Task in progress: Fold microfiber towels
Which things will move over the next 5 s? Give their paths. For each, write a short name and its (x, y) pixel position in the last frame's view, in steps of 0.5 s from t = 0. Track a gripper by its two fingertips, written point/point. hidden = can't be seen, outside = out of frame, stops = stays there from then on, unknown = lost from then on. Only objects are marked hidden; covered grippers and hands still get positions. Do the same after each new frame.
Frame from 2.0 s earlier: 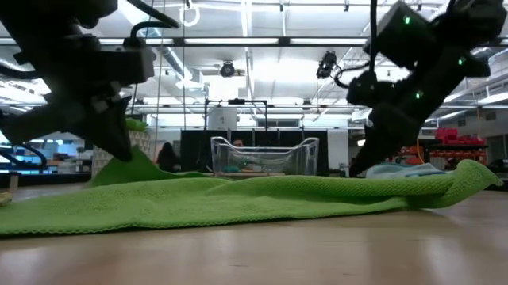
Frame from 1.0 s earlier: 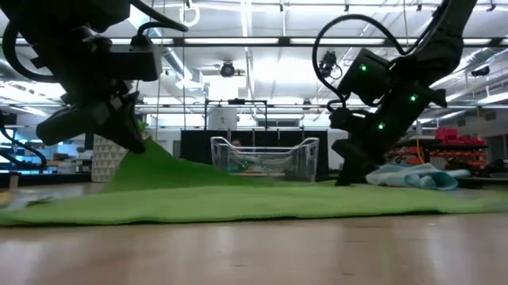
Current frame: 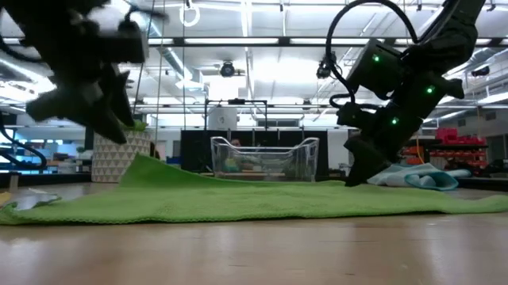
green microfiber towel: (242, 199) (242, 199) (245, 199) (258, 201) (260, 201) (268, 201) (276, 200) (279, 199) (278, 199) (275, 197) (270, 194)
robot's left gripper: (131, 124)/(123, 141) (138, 134)/(132, 141) (128, 165)/(122, 169) (112, 162)/(103, 166) (82, 180)/(10, 205) (31, 214)/outside (73, 150)/(71, 151) (94, 132)/(92, 133) (90, 135)/(89, 136) (92, 133)/(90, 134) (90, 124)/(89, 124)
robot's right gripper: (348, 186)/(348, 186) (352, 158)/(352, 158) (392, 195)/(392, 195) (443, 194)/(442, 194) (440, 139)/(424, 144) (441, 138)/(423, 143) (497, 131)/(459, 138) outside outside outside outside

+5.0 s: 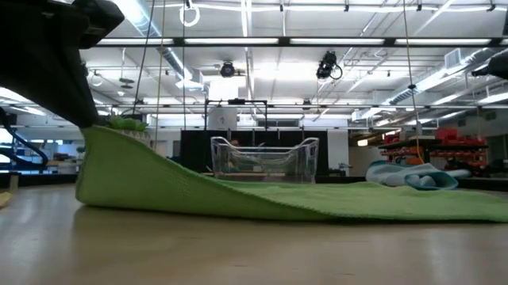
green microfiber towel: (270, 194) (262, 191) (262, 191) (266, 192) (278, 160) (286, 154) (287, 154) (286, 158) (284, 163) (282, 168) (294, 182)
robot's left gripper: (90, 124)/(89, 124) (77, 126)/(76, 126) (78, 126)/(76, 127) (94, 121)/(93, 122) (168, 50)/(168, 50) (165, 48)/(165, 48) (157, 47)/(157, 47) (122, 33)/(122, 33) outside (100, 102)/(100, 102) (134, 135)/(134, 136)
robot's right gripper: outside outside outside outside (476, 178)/(434, 163) (490, 200)/(463, 185) outside outside outside (434, 133)/(433, 133) (436, 181)/(436, 181)

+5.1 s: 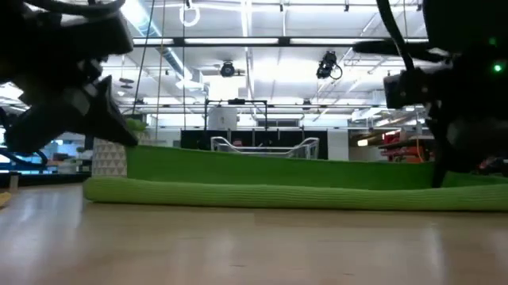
green microfiber towel: (295, 184) (295, 187) (300, 186) (318, 177) (327, 182) (321, 191) (318, 191) (312, 193) (304, 194) (294, 196) (283, 198)
robot's left gripper: (132, 144)/(132, 144) (138, 153)/(138, 153) (162, 146)/(162, 146) (168, 146)/(168, 146) (170, 151)/(171, 152) (179, 141)/(175, 137) (199, 187)/(198, 187) (193, 203)/(193, 203) (195, 186)/(194, 186) (185, 185)/(185, 185) (171, 201)/(171, 201)
robot's right gripper: (443, 187)/(443, 187) (411, 172)/(411, 172) (406, 172)/(406, 172) (413, 138)/(413, 138) (432, 157)/(432, 155) (414, 133)/(418, 130) (394, 180)/(395, 180) (373, 187)/(374, 187) (359, 146)/(359, 147) (410, 193)/(410, 193) (358, 185)/(358, 185)

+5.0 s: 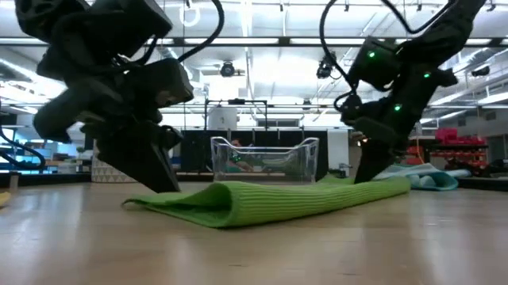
green microfiber towel: (283, 198) (315, 206) (302, 208) (328, 211) (333, 212) stops
robot's left gripper: (171, 202)/(170, 202) (216, 215)/(215, 215) (159, 161)/(158, 161) (143, 136)/(141, 135) (159, 146)/(158, 146) (198, 115)/(198, 115) (217, 116)/(217, 116) (214, 124)/(214, 123) (209, 129)/(208, 128) (213, 110)/(207, 106) (213, 109)/(202, 99)
robot's right gripper: (356, 184)/(356, 184) (337, 145)/(337, 145) (321, 182)/(321, 182) (279, 183)/(279, 183) (249, 138)/(249, 138) (291, 134)/(291, 134) (292, 178)/(292, 178) (316, 140)/(313, 140) (447, 108)/(399, 117) outside/(444, 165) outside/(447, 209)

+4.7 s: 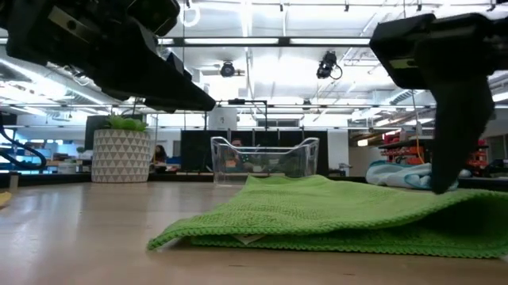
green microfiber towel: (333, 214) (333, 215) (317, 205) (301, 185) (284, 148) (294, 160) (304, 174) (304, 176) (306, 181) (306, 185) (306, 185)
robot's left gripper: (213, 105)/(203, 98) (211, 111)/(201, 103) (211, 111)/(202, 103) (208, 115)/(199, 106) (219, 111)/(219, 111) (183, 118)/(183, 118) (180, 131)/(180, 131) (179, 132)/(179, 132) (179, 132)/(180, 131) stops
robot's right gripper: outside/(437, 188) outside/(466, 225) (485, 220)/(460, 208) (407, 78)/(398, 78) (319, 55)/(318, 57) (299, 101)/(300, 101) (308, 134)/(310, 134) (307, 133)/(309, 133) (310, 143)/(319, 142) (284, 130)/(289, 134) (263, 157)/(266, 158)

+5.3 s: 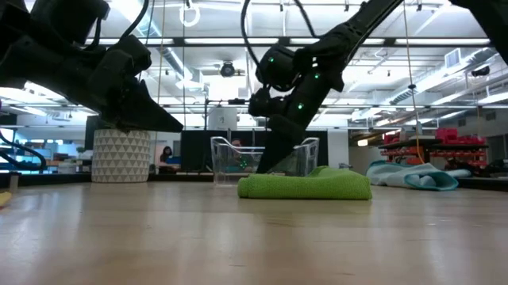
robot's left gripper: (181, 129)/(181, 128) (230, 165)/(230, 165) (250, 181)/(250, 181) (247, 191)/(247, 191) (248, 191)/(248, 191) (247, 192)/(247, 192) (247, 192)/(247, 192) (247, 193)/(247, 193) (247, 193)/(247, 193) (243, 193)/(244, 194) (234, 153)/(230, 150)
robot's right gripper: (258, 172)/(260, 171) (261, 172)/(262, 172) (262, 172)/(263, 173) (262, 172)/(263, 172) (265, 182)/(266, 182) (264, 175)/(264, 175) (264, 176)/(264, 176) (264, 175)/(264, 175) (259, 171)/(259, 171) (257, 170)/(260, 171) (266, 107)/(268, 111)

